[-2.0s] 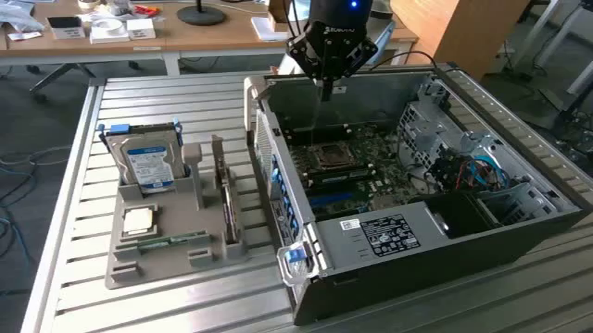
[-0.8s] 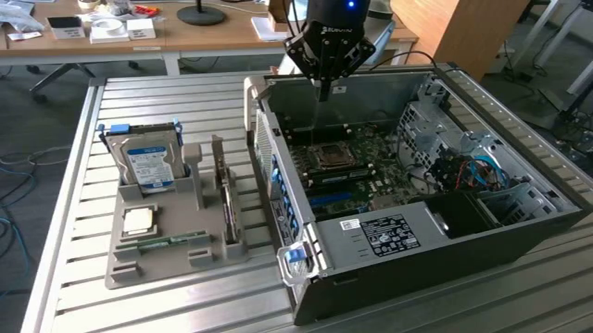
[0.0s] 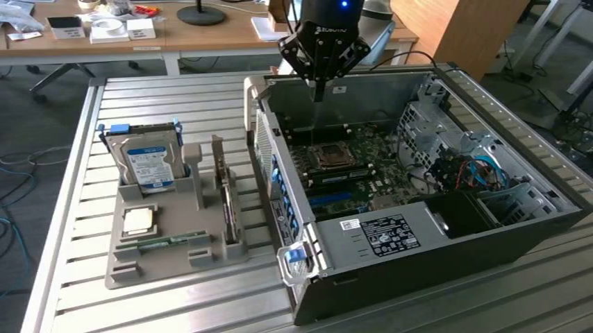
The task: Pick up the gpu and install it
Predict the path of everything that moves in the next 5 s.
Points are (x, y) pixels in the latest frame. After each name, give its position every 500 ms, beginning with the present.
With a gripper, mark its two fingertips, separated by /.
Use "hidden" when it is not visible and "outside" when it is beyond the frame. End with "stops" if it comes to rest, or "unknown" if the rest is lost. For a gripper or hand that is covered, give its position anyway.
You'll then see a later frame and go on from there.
black two-finger gripper: (316, 101)/(321, 101) (312, 101)/(317, 101) (309, 101)/(314, 101) (306, 102)/(310, 102) (303, 102)/(307, 102) (300, 102)/(305, 102) (297, 103)/(302, 103) (295, 103)/(299, 103) (293, 103)/(297, 103) stops

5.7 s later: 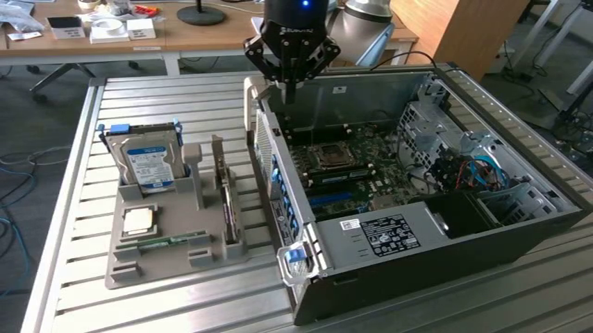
black two-finger gripper: (287, 104)/(292, 104) (285, 104)/(290, 104) (282, 104)/(287, 104) (279, 104)/(283, 104) (277, 105)/(281, 105) (274, 105)/(279, 105) (268, 105)/(273, 105) (262, 105)/(267, 105) (257, 106)/(261, 106) stops

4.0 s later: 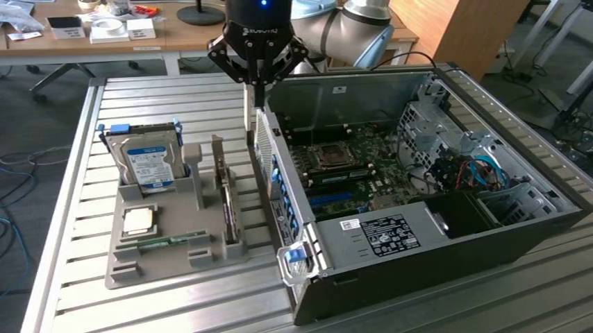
black two-finger gripper: (257, 106)/(261, 106) (256, 106)/(261, 106) (254, 106)/(259, 106) (250, 106)/(255, 106) (244, 107)/(250, 107) (238, 108)/(244, 107) (231, 108)/(236, 108) (224, 109)/(229, 108) stops

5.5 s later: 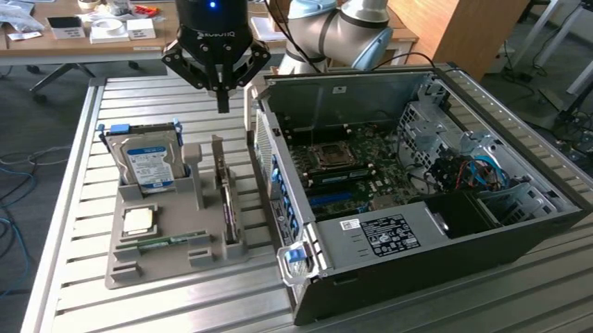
black two-finger gripper: (221, 113)/(226, 112) (221, 115)/(226, 114) (220, 116)/(226, 115) (220, 117)/(225, 116) (219, 118)/(224, 117) (218, 119)/(224, 118) (218, 122)/(223, 121) (218, 128)/(223, 128) (217, 131)/(223, 131) stops

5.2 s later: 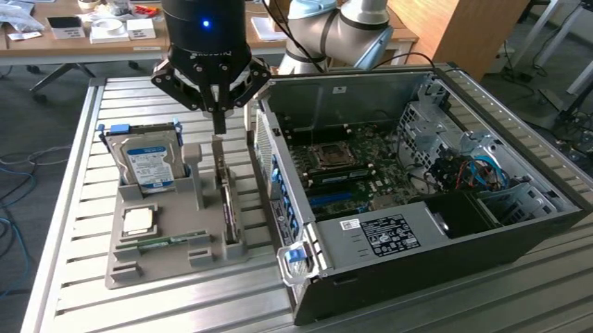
black two-finger gripper: (217, 133)/(223, 133) (217, 133)/(223, 133) (216, 134)/(223, 133) (216, 134)/(222, 133) (216, 136)/(222, 135) (216, 139)/(222, 138) (215, 142)/(222, 141) stops

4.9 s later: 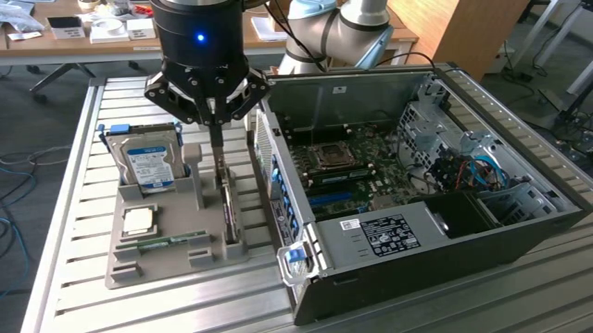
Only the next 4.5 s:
black two-finger gripper: (214, 146)/(221, 145) (211, 147)/(223, 145) (208, 147)/(226, 145) (206, 147)/(229, 145) (205, 147)/(230, 145) (205, 147)/(230, 145) (205, 150)/(230, 148) (206, 154)/(230, 151) stops

